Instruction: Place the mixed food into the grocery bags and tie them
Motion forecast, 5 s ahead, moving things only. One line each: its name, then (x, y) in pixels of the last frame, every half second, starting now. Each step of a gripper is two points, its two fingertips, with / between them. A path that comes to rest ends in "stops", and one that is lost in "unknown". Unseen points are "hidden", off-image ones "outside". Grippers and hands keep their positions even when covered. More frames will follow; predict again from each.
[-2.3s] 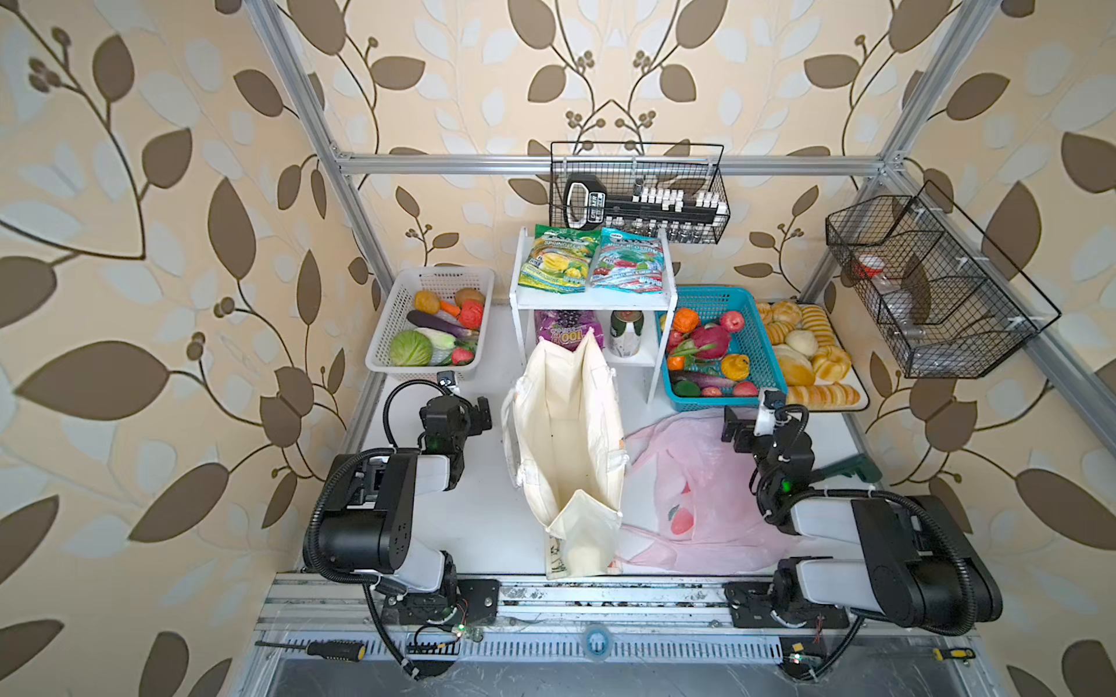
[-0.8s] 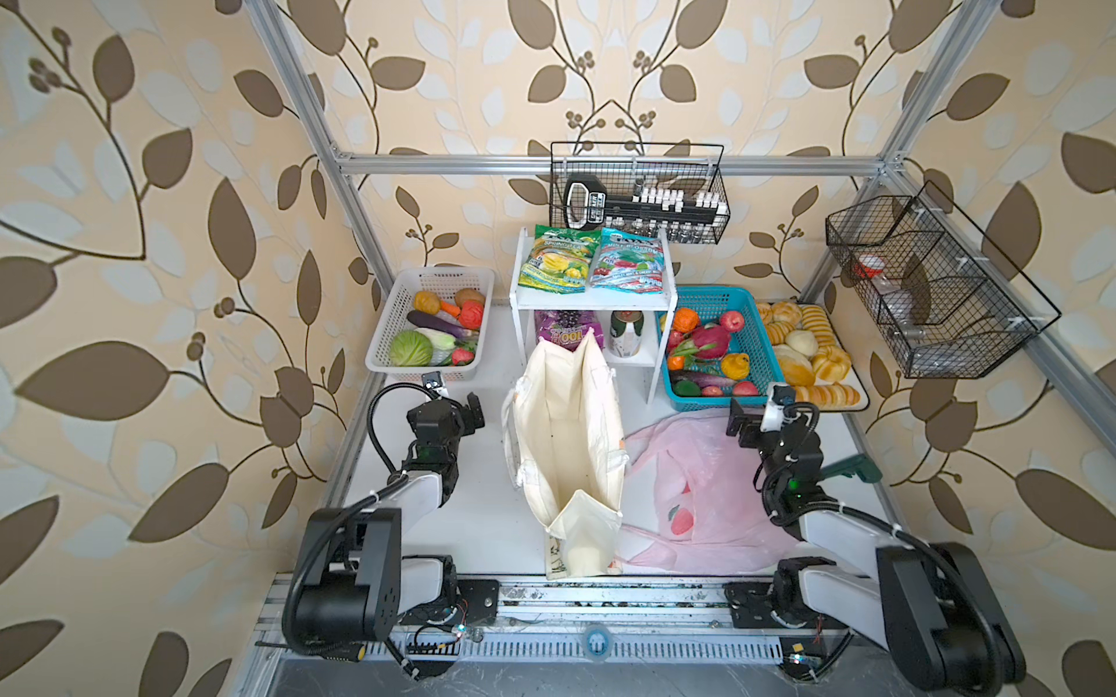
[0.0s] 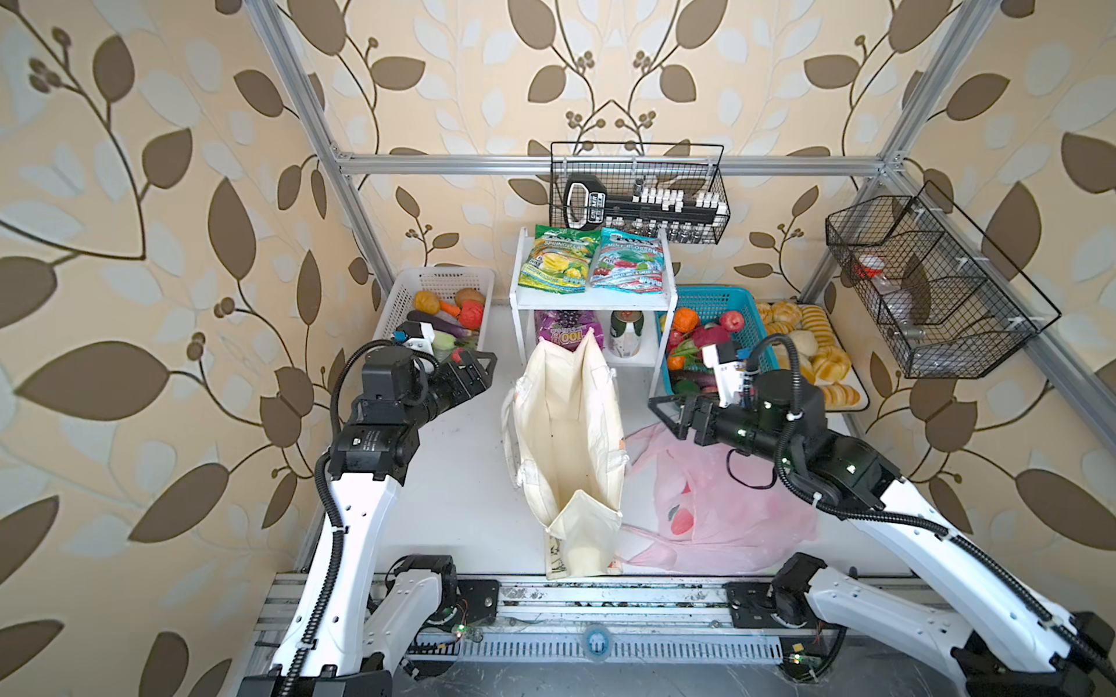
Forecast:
cream canvas tote bag: (567, 451) (570, 451) (593, 448) (612, 448) (546, 450) (524, 447) stops
pink plastic bag: (717, 493) (718, 493) (731, 491) (743, 490) stops
robot's left gripper: (460, 375)/(493, 357) (512, 417)/(538, 408) (543, 421)/(547, 421) (558, 415)/(558, 415) (485, 421)/(486, 420) (446, 413)/(457, 413) (407, 404)/(455, 399) (398, 397)/(449, 391) stops
robot's right gripper: (652, 401)/(678, 400) (603, 432)/(618, 430) (642, 425)/(643, 425) (678, 427)/(679, 427) (608, 427)/(620, 424) (631, 408)/(661, 392) (619, 365)/(647, 356) (615, 347)/(646, 343) (617, 340)/(649, 336) (620, 335)/(643, 332) (619, 349)/(642, 343)

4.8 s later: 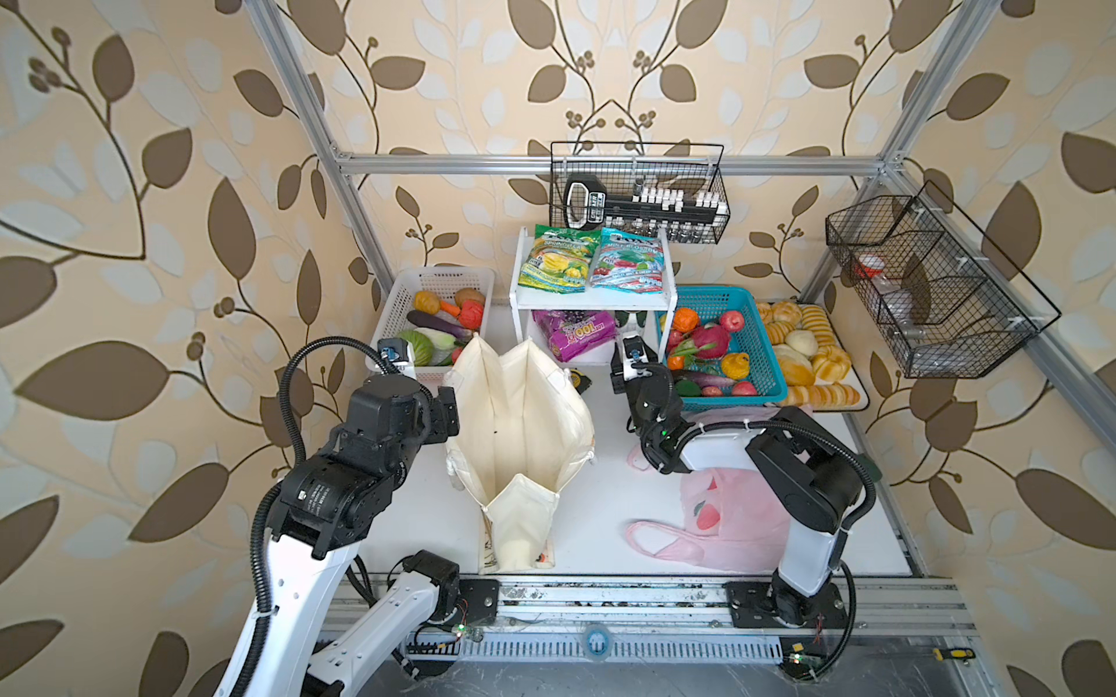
robot's right gripper: (618, 343)/(639, 338) (622, 342)/(649, 336) (612, 322)/(649, 317) (609, 310)/(646, 308) (610, 307)/(647, 307) (616, 304)/(644, 304) (621, 315)/(650, 313) (622, 319)/(650, 316) (618, 321)/(645, 317) (614, 327)/(646, 322) (609, 333)/(643, 327)

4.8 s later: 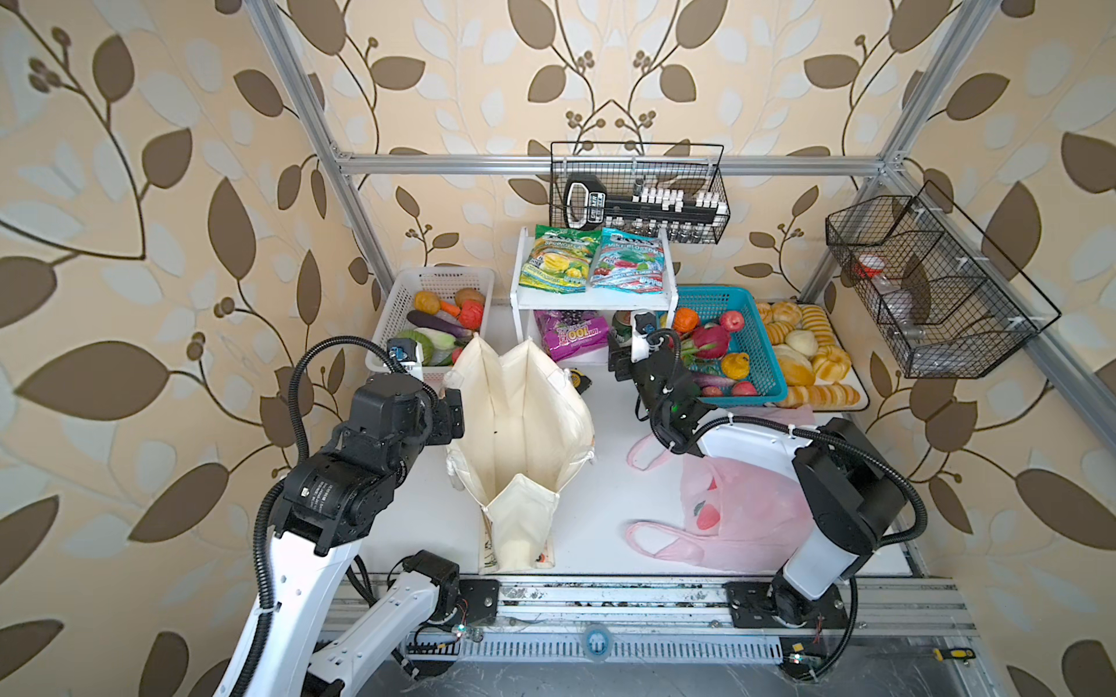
green drink can: (626, 329) (624, 329) (630, 331) (633, 347) (624, 369) (601, 393) (594, 401) (593, 404) (591, 404) (577, 400) (525, 394)
robot's left gripper: (406, 396)/(458, 394) (406, 396)/(458, 394) (407, 396)/(458, 394) (408, 388)/(461, 387) (452, 377)/(496, 384) (521, 366)/(562, 378) (561, 373)/(602, 396) (578, 381)/(614, 406) (577, 388)/(611, 412) (577, 392)/(605, 413) (502, 372)/(539, 387)
robot's right gripper: (611, 333)/(644, 327) (608, 330)/(641, 324) (617, 333)/(644, 328) (620, 351)/(647, 342) (613, 380)/(634, 364) (590, 418)/(602, 387) (583, 429)/(591, 394) (581, 429)/(588, 394) (580, 429)/(587, 394) (577, 429)/(587, 393) (599, 407)/(620, 369)

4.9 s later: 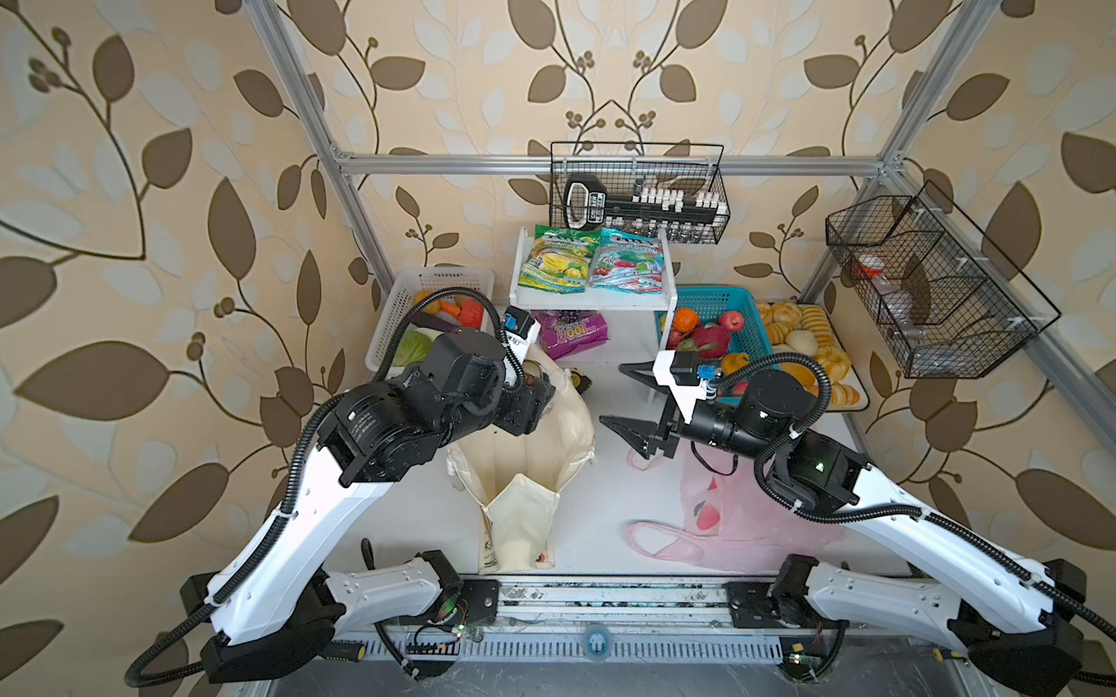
green drink can: (532, 389) (497, 416) hidden hidden hidden hidden hidden hidden hidden (513, 422) (513, 421)
robot's left gripper: (517, 374)/(553, 392) (485, 395)/(520, 402) (487, 401)/(520, 404) (494, 393)/(525, 392) (500, 404)/(529, 403) (500, 413)/(529, 413) (500, 410)/(528, 408) (494, 406)/(533, 405) (477, 390)/(525, 391) (460, 392)/(511, 393) (460, 380)/(513, 382)
robot's right gripper: (601, 416)/(619, 370) (573, 408)/(598, 398) (564, 411)/(570, 410) (565, 412)/(566, 412) (563, 412)/(564, 412) (562, 411)/(564, 411) (561, 412)/(563, 412) (559, 411)/(562, 410) (553, 408)/(572, 406) (600, 371)/(620, 378) (602, 355)/(618, 371)

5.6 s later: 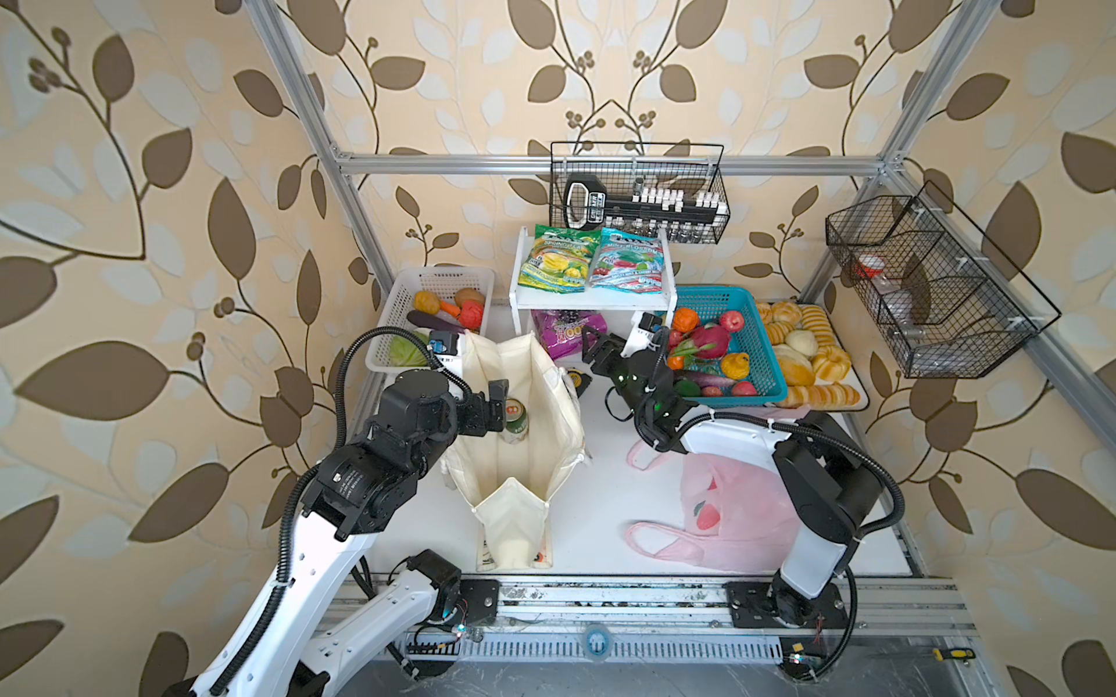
purple grape candy bag: (570, 331) (572, 332) (579, 338) (582, 340) (581, 341) (589, 347) (613, 367) (632, 386) (592, 401) (534, 424) (509, 455)
robot's left gripper: (452, 379)/(506, 384) (454, 382)/(507, 387) (454, 384)/(508, 389) (455, 384)/(508, 390) (455, 384)/(509, 390) (447, 386)/(502, 391) (399, 396)/(460, 389) (399, 420)/(457, 409) (428, 444)/(464, 435) (448, 440)/(452, 440) (447, 439)/(450, 438)
robot's right gripper: (586, 327)/(611, 335) (588, 332)/(602, 333) (604, 344)/(605, 344) (604, 344)/(626, 349) (594, 343)/(609, 346) (602, 347)/(605, 347) (629, 368)/(630, 368) (646, 384)/(647, 384) (622, 378)/(622, 378) (531, 399)/(532, 399) (500, 450)/(502, 449)

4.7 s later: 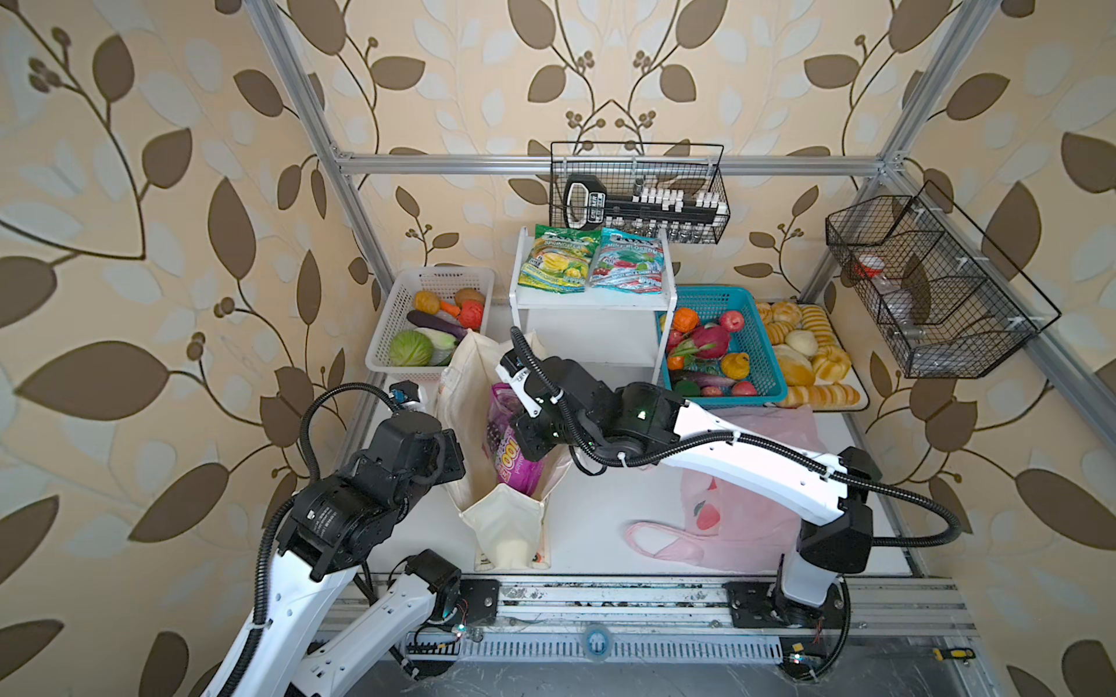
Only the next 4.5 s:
purple grape candy bag: (516, 436) (505, 468) stops
robot's left gripper: (448, 441)/(450, 440) (448, 438)/(451, 437) (447, 436)/(450, 436) (441, 435)/(443, 434) (418, 436)/(455, 426) (399, 425)/(451, 412) (394, 422)/(449, 410) stops
robot's right gripper: (512, 420)/(513, 419) (495, 458)/(497, 458) (479, 468)/(485, 465) (474, 459)/(495, 445) (626, 314)/(647, 313) (642, 283)/(660, 290) (649, 282)/(667, 294) (637, 276)/(654, 292) (648, 284)/(649, 285) (656, 275)/(657, 276)

